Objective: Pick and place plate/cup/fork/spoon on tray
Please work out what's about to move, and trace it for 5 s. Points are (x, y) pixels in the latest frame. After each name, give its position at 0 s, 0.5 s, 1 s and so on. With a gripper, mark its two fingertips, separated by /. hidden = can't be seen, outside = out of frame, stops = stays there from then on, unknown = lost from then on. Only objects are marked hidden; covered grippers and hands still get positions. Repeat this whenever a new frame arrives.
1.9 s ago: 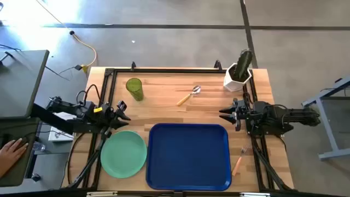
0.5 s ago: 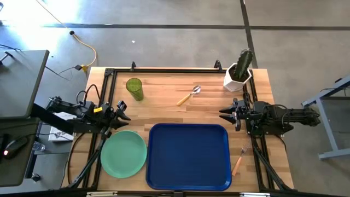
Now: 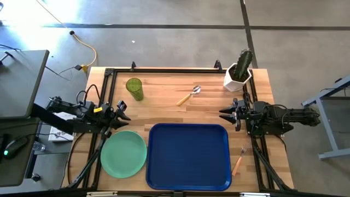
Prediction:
robot's right gripper: (219, 116)/(219, 112) (219, 116)/(219, 112) (219, 116)/(219, 112) (219, 116)/(219, 112) (219, 115)/(219, 111) (220, 112)/(219, 111) (227, 108)/(225, 107) (233, 111)/(232, 112) (230, 121)/(232, 123) (230, 132)/(234, 134) (233, 146)/(238, 147)

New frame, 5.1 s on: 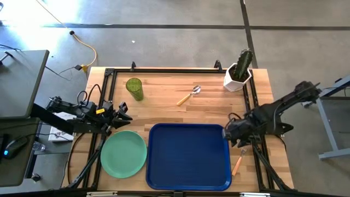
robot's right gripper: (232, 147)/(238, 148) (232, 153)/(237, 153) (231, 157)/(236, 158) (238, 157)/(244, 157) (240, 158)/(245, 158) (238, 160)/(243, 160) (237, 163)/(242, 162) stops

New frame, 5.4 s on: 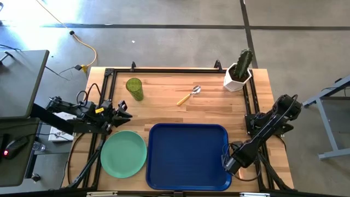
fork with orange handle: (240, 160) (230, 157) (220, 153) (219, 154) (220, 156) stops
robot's left gripper: (132, 118)/(130, 120) (132, 117)/(130, 120) (132, 118)/(131, 120) (133, 118)/(131, 121) (133, 118)/(131, 121) (133, 118)/(131, 121) (133, 119)/(132, 121) (133, 119)/(132, 121) (134, 115)/(132, 118) (133, 110)/(132, 113) (133, 106)/(132, 111)
robot's right gripper: (239, 164)/(240, 164) (231, 160)/(231, 160) (220, 156)/(220, 156) (219, 158)/(219, 158) (220, 159)/(221, 159) (220, 160)/(221, 160) (220, 160)/(221, 160) (219, 161)/(223, 160) (220, 160)/(223, 160) (215, 153)/(219, 153) (209, 148)/(213, 149)

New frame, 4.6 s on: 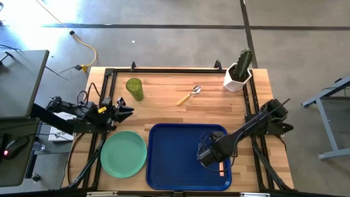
green translucent cup: (135, 89) (135, 89) (135, 89) (135, 89) (135, 89) (135, 89) (135, 89) (133, 87) (142, 91) (146, 106) (151, 117)
robot's left gripper: (134, 110)/(133, 114) (132, 104)/(131, 110) (131, 100)/(132, 107) (132, 92)/(134, 98) (133, 89)/(136, 95) (133, 88)/(136, 93) (135, 91)/(136, 94) (135, 92)/(135, 93) (140, 97)/(140, 97) (140, 112)/(140, 113) (148, 126)/(148, 126)
robot's right gripper: (214, 152)/(218, 152) (206, 147)/(210, 147) (190, 133)/(193, 133) (189, 115)/(193, 114) (192, 105)/(195, 105) (192, 106)/(195, 105) (192, 106)/(195, 105) (192, 104)/(195, 104) (193, 104)/(196, 103) (194, 100)/(197, 100) (197, 101)/(200, 100)

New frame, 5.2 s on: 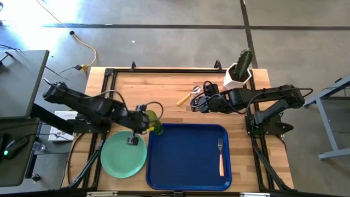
green translucent cup: (153, 122) (155, 128) (156, 131) stops
robot's left gripper: (150, 129)/(150, 130) (154, 135)/(154, 136) (156, 137)/(156, 137) (156, 137)/(156, 139) (157, 137)/(157, 141) (158, 135)/(157, 142) (148, 119)/(147, 125) (135, 102)/(135, 108) (127, 92)/(127, 98) (125, 91)/(125, 97) (125, 90)/(125, 96)
robot's right gripper: (197, 101)/(200, 100) (197, 101)/(200, 100) (197, 101)/(201, 100) (197, 101)/(200, 100) (197, 101)/(200, 100) (197, 101)/(201, 100) (197, 103)/(200, 102) (194, 92)/(198, 92) (182, 72)/(185, 73) (180, 62)/(182, 62) (183, 69)/(186, 70)

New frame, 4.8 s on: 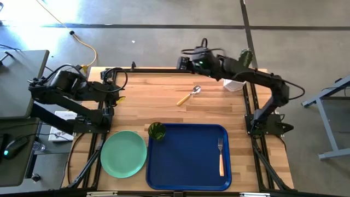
robot's right gripper: (179, 63)/(182, 64) (185, 78)/(189, 79) (184, 84)/(187, 86) (185, 89)/(187, 91) (186, 94)/(188, 96) (186, 96)/(188, 99) (185, 97)/(188, 99) (184, 99)/(186, 101) (185, 101)/(186, 101) stops

